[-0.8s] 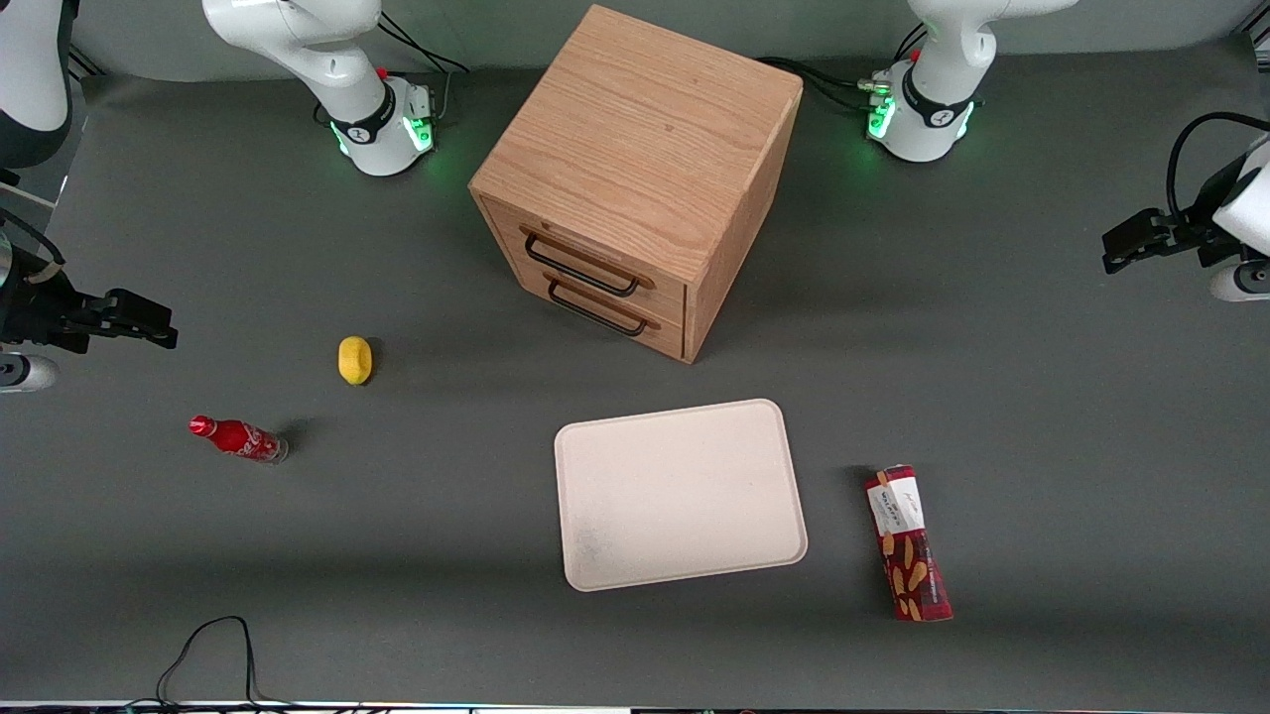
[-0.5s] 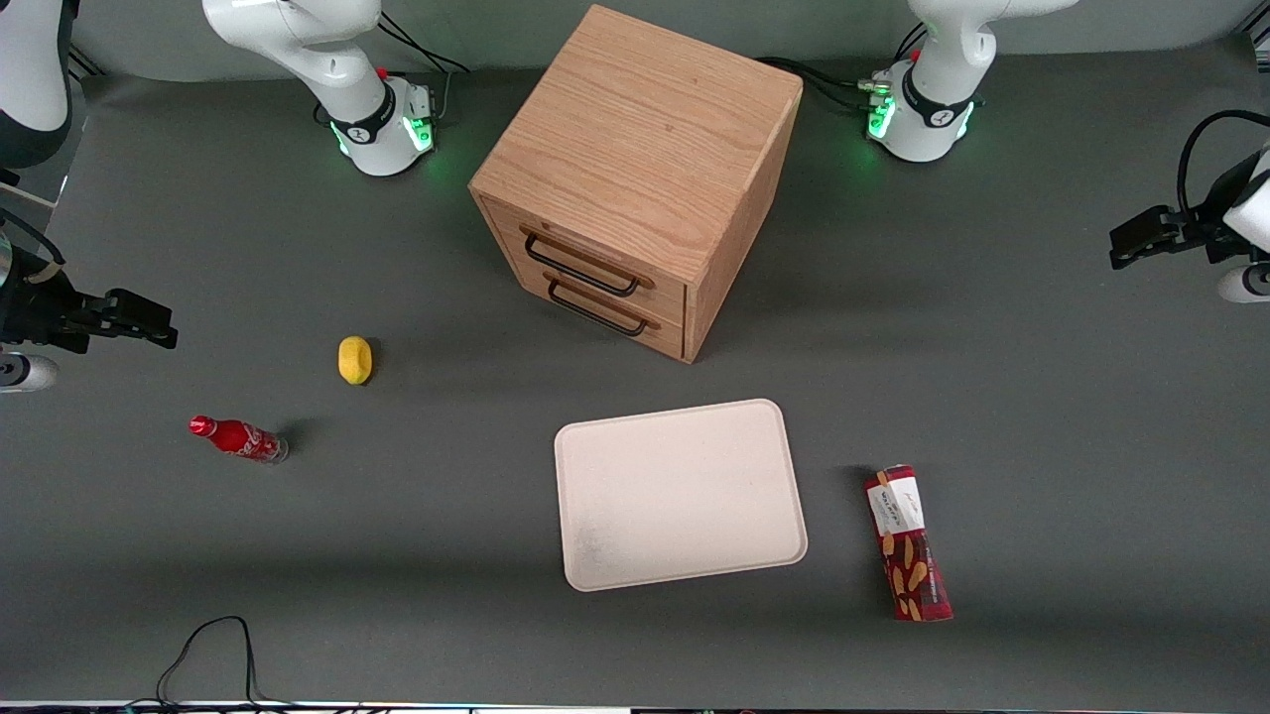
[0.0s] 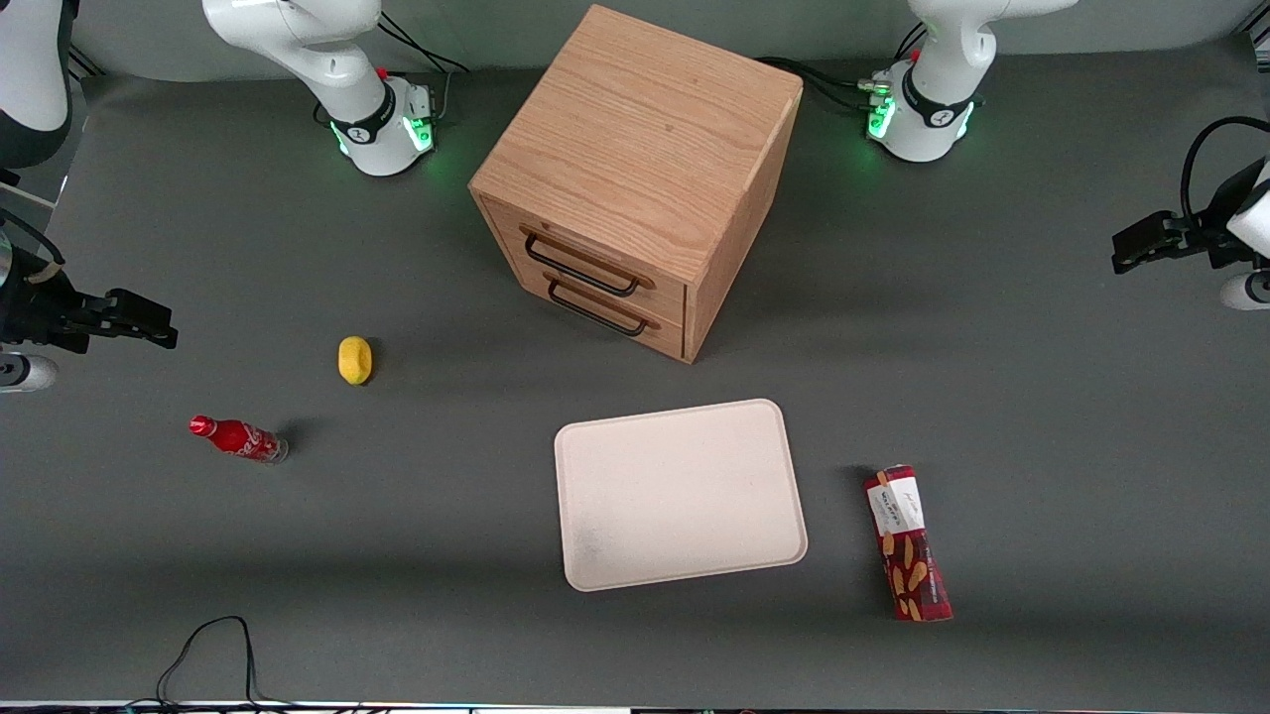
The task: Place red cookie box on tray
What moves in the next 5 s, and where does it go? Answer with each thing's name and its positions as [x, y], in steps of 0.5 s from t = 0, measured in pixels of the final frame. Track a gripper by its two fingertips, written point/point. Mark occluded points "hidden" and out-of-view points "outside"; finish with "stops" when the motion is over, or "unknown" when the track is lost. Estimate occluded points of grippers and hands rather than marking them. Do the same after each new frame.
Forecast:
red cookie box: [907, 543] [907, 543] [907, 543] [907, 543] [907, 543] [907, 543] [907, 543] [907, 543] [907, 543] [910, 537] [953, 493]
gripper: [1118, 267]/[1207, 262] [1124, 266]/[1214, 261] [1121, 272]/[1214, 268] [958, 356]/[1042, 353] [938, 400]/[1020, 397] [917, 484]/[988, 483] [926, 534]/[986, 532] [898, 549]/[954, 544] [888, 551]/[940, 546] [904, 548]/[913, 547] [940, 504]/[942, 504]

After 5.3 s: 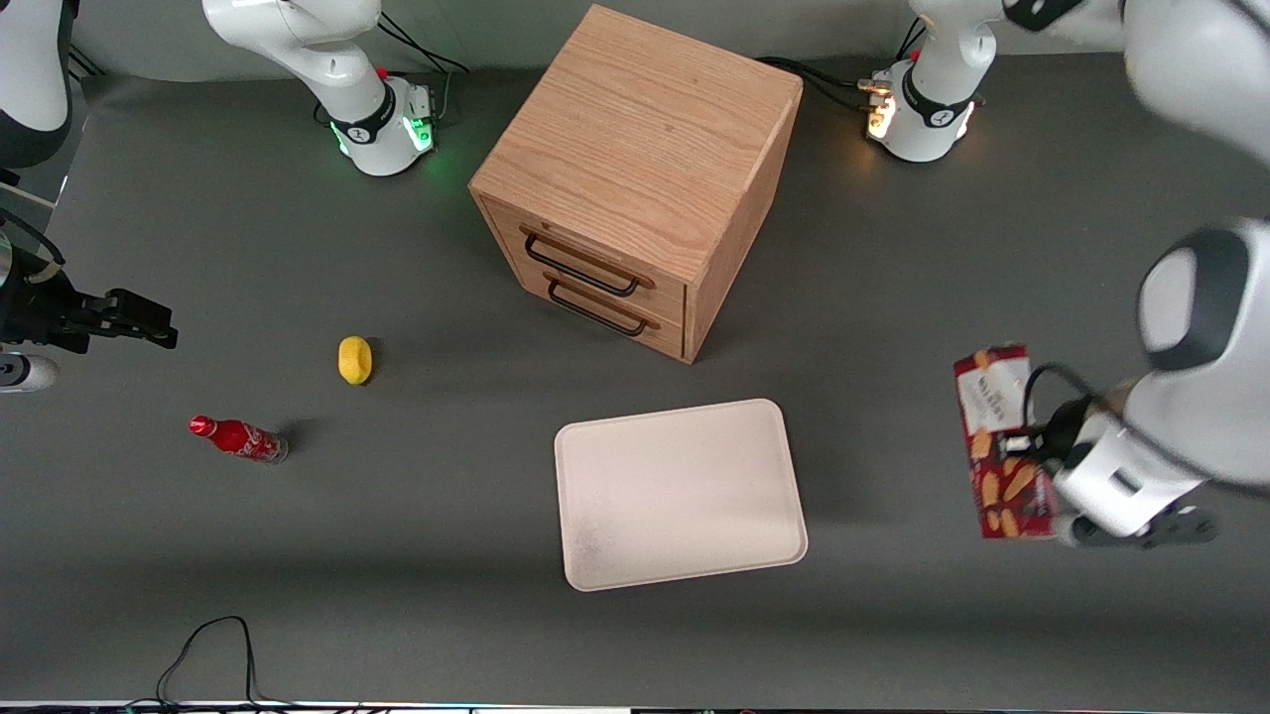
red cookie box: [1006, 444] [1033, 381] [858, 444] [793, 479] [768, 497] [777, 496] [786, 498] stops
gripper: [1008, 448]/[1010, 448] [1034, 386]/[1037, 386] [857, 448]/[859, 448] [796, 481]/[799, 481] [765, 500]/[767, 499] [774, 498]/[776, 498] [775, 504]/[805, 499] [765, 506]/[822, 497] [836, 489]/[902, 478] [946, 400]/[1019, 393] [1056, 312]/[1140, 305]

